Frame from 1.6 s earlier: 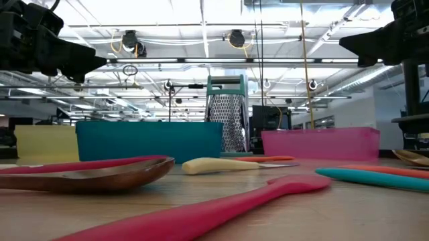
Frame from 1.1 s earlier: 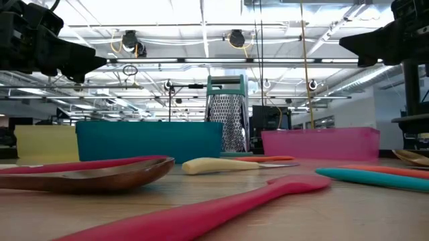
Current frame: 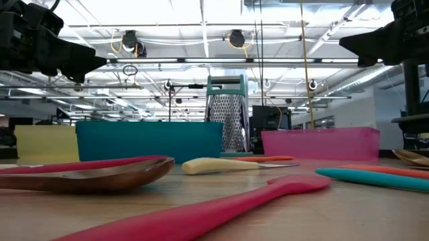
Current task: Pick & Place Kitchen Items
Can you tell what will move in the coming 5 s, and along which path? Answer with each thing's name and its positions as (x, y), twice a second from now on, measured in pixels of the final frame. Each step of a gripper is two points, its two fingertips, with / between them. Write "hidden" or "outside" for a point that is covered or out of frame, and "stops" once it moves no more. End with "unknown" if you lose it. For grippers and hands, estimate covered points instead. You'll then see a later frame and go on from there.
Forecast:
robot's left gripper: (106, 61)/(94, 53) (106, 61)/(94, 53) (106, 61)/(94, 53) (106, 61)/(94, 53) (106, 61)/(94, 53) (106, 61)/(94, 53) (106, 61)/(94, 53) (106, 59)/(95, 51) (107, 58)/(95, 50) (107, 58)/(95, 50) (109, 37)/(106, 30)

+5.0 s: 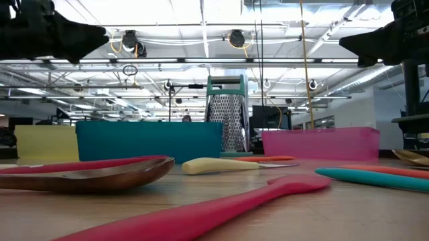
robot's left gripper: (109, 37)/(106, 30) (110, 25)/(105, 15) (124, 39)/(119, 30) (132, 60)/(129, 54) (137, 64)/(135, 58) (141, 76)/(139, 68) (150, 42)/(142, 29) (131, 4)/outside (115, 57)/(101, 38) (121, 120)/(114, 108) (121, 165)/(123, 157)
robot's right gripper: (344, 51)/(344, 51) (344, 51)/(344, 51) (344, 51)/(344, 51) (344, 51)/(344, 51) (344, 43)/(344, 43) (347, 12)/(347, 12) outside outside (253, 41)/(248, 49) (251, 52)/(247, 56) (250, 56)/(246, 59)

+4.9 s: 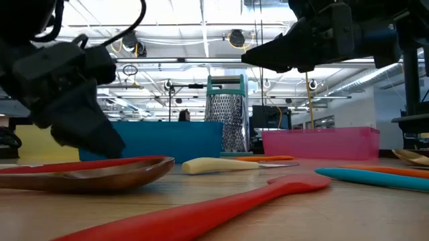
red plastic spoon: (74, 166) (75, 166) (79, 163) (77, 147) (73, 92) (77, 74) (80, 95) (85, 121) hidden hidden hidden
blue plastic bin: (149, 142) (149, 142) (149, 142) (149, 142) (149, 142) (149, 142) (149, 142) (149, 142) (154, 129) (154, 131) (152, 138)
robot's left gripper: (122, 158)/(124, 150) (121, 174)/(125, 170) (124, 172)/(125, 171) (128, 156)/(129, 156) (115, 93)/(116, 92) (99, 77)/(101, 77) (91, 100)/(93, 101) (98, 133)/(100, 134) (100, 144)/(102, 146) (102, 134)/(106, 138) (111, 104)/(115, 105)
robot's right gripper: (250, 56)/(246, 59) (249, 55)/(245, 55) (249, 57)/(245, 53) (250, 57)/(245, 52) (249, 54)/(245, 50) (248, 50)/(245, 49) (248, 45)/(244, 47) (248, 46)/(245, 49) stops

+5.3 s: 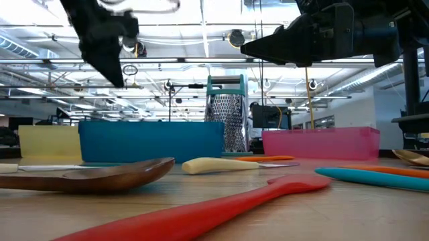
dark wooden spoon: (70, 179) (70, 179) (70, 179) (70, 179) (70, 179) (82, 142) (82, 88) (75, 68) (79, 80) (84, 93) (87, 103)
robot's left gripper: (122, 87)/(124, 86) (125, 45)/(119, 37) (69, 106)/(55, 98) outside outside (34, 151)/(27, 151) (84, 94)/(83, 93) (87, 72)/(88, 72) (84, 83)/(86, 85) (85, 96)/(88, 98) (82, 109)/(84, 111)

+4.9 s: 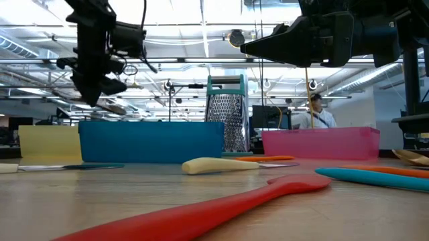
robot's left gripper: (87, 105)/(89, 106) (82, 134)/(85, 136) (70, 147)/(73, 148) (68, 147)/(74, 150) (71, 141)/(77, 144) (91, 113)/(96, 116) (70, 108)/(74, 110) (12, 101)/(16, 101) outside outside outside

